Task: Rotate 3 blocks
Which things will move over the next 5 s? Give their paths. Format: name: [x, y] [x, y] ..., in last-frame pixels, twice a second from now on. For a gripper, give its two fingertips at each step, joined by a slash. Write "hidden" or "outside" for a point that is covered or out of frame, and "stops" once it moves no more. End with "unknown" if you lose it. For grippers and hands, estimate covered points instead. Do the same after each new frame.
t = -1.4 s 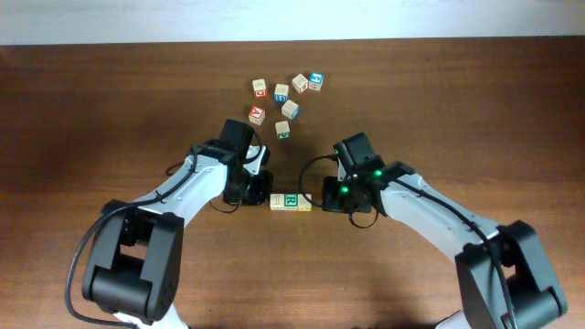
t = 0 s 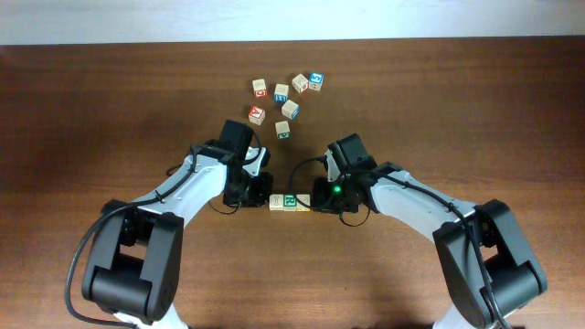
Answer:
cream letter block: [276, 202] [271, 200] [267, 200] [261, 200] [266, 200] [273, 201] stops
green R block: [290, 202] [284, 200] [280, 200] stops
yellow-edged letter block: [303, 202] [298, 201] [293, 200] [287, 197] hidden hidden [279, 192] stops
robot's left gripper: [269, 200]/[269, 200] [265, 199]/[265, 199] [262, 199]/[262, 199] [257, 199]/[257, 199] [253, 198]/[253, 198] [267, 200]/[267, 200] [267, 200]/[267, 200] [228, 173]/[228, 173] [215, 171]/[215, 171] [191, 136]/[200, 134] [158, 125]/[206, 124]
robot's right gripper: [311, 203]/[311, 203] [306, 200]/[306, 201] [301, 199]/[301, 199] [295, 198]/[295, 198] [283, 193]/[283, 192] [270, 198]/[270, 198] [277, 191]/[278, 191] [277, 190]/[278, 190] [279, 186]/[279, 186] [319, 156]/[348, 148] [433, 215]/[496, 201]

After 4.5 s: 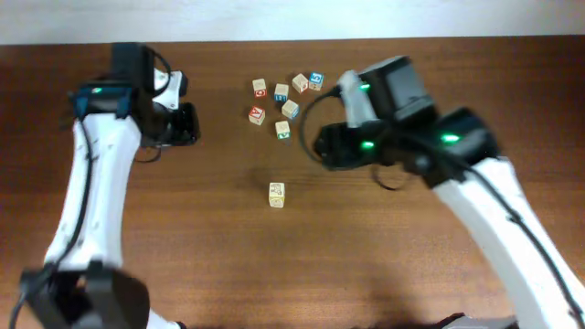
robot's left gripper: [191, 136]/[200, 134] [158, 125]/[206, 124] [158, 125]/[206, 124] [157, 125]/[205, 124] [157, 125]/[205, 124] [157, 126]/[205, 124] [125, 121]/[183, 126] [147, 188]/[200, 195] [155, 202]/[205, 211] stops
robot's right gripper: [319, 156]/[348, 148] [433, 215]/[496, 201] [460, 179]/[530, 170] [421, 196]/[474, 189] [409, 206]/[458, 199] stops

